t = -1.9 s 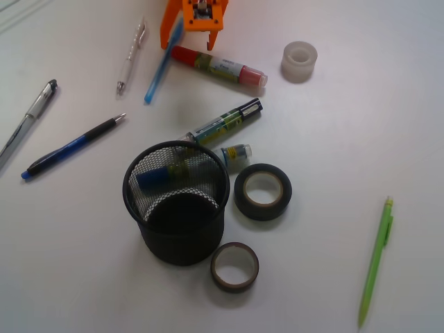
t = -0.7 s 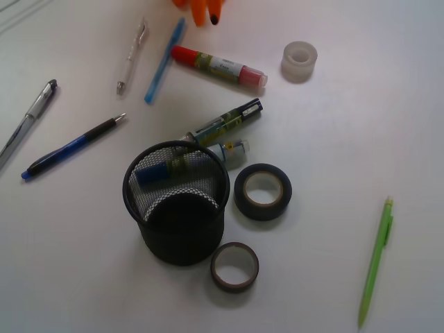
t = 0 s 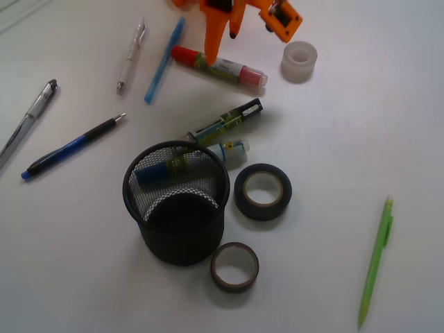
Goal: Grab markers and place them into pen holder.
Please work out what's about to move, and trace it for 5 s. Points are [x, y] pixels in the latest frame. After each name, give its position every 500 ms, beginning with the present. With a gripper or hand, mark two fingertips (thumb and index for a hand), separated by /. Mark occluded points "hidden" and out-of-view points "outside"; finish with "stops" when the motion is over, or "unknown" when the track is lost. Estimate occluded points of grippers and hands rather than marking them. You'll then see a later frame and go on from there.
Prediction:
red marker: [219, 67] [219, 67] [219, 67] [236, 59] [253, 52] [224, 99] [184, 160] [192, 184] [181, 193] [171, 192] [171, 192]
blue marker: [193, 162] [193, 161] [196, 165] [194, 153] [192, 141] [191, 138] [191, 138] [191, 138] [191, 138] [192, 136] [193, 132]
black marker: [218, 126] [218, 128] [211, 122] [155, 103] [99, 84] [100, 66] [114, 49] [105, 47] [94, 40] [88, 37] [88, 36]
white pen: [132, 57] [132, 57] [132, 57] [132, 57] [132, 57] [134, 57] [136, 58] [139, 64] stops
orange gripper: [210, 66]/[232, 37] [204, 78]/[228, 51] [211, 85]/[228, 60] [222, 79]/[246, 63] [234, 73]/[264, 66] [192, 98]/[242, 96] [138, 130]/[212, 133] [133, 125]/[205, 129] [161, 103]/[210, 91] [187, 105]/[215, 79] [197, 129]/[216, 100]
human hand: outside [93, 43]/[86, 60] [191, 125]/[205, 137] [152, 97]/[144, 114] [113, 69]/[84, 90] [115, 59]/[85, 70] [128, 53]/[101, 50] outside outside outside outside

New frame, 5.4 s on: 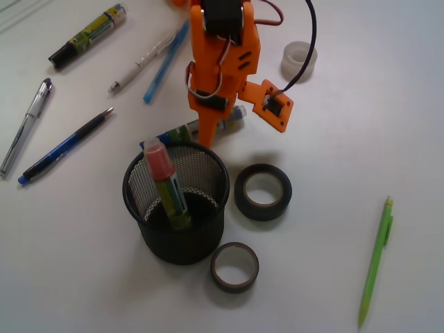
red marker: [171, 192] [171, 192] [171, 192] [171, 192] [171, 192] [171, 192] [173, 192] [180, 189] stops
blue marker: [194, 129] [197, 96] [212, 90] [230, 30] [223, 48] [208, 116] [196, 180] [189, 219] [178, 218] [174, 217] [174, 217]
light blue pen: [166, 61] [174, 49] [175, 48] [175, 48] [175, 48] hidden hidden [175, 48] stops
orange gripper: [205, 148]/[216, 117] [218, 128]/[223, 108] [237, 119]/[241, 103] [273, 67]/[281, 64] [263, 65]/[277, 67] [208, 121]/[242, 120] [151, 159]/[210, 159] [54, 101]/[149, 120] [51, 45]/[84, 75] [64, 25]/[76, 54] [68, 21]/[95, 44]

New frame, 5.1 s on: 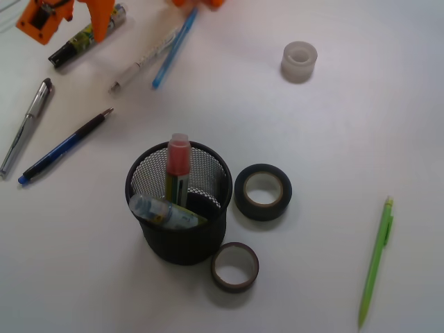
blue marker: [174, 217] [174, 217] [174, 217] [174, 217] [174, 217] [174, 217] [173, 217] [167, 210] stops
black marker: [87, 36] [89, 37] [97, 41] [99, 41] [132, 41] [182, 79] [199, 153] [198, 199] [197, 208] stops
orange gripper: [69, 20]/[99, 42] [73, 35]/[97, 52] [81, 46]/[98, 57] [81, 41]/[103, 52] [110, 39]/[143, 42] [161, 77]/[201, 73] [178, 153]/[216, 146] [147, 166]/[219, 163] [117, 111]/[192, 120] [118, 42]/[176, 53] [129, 44]/[182, 58]

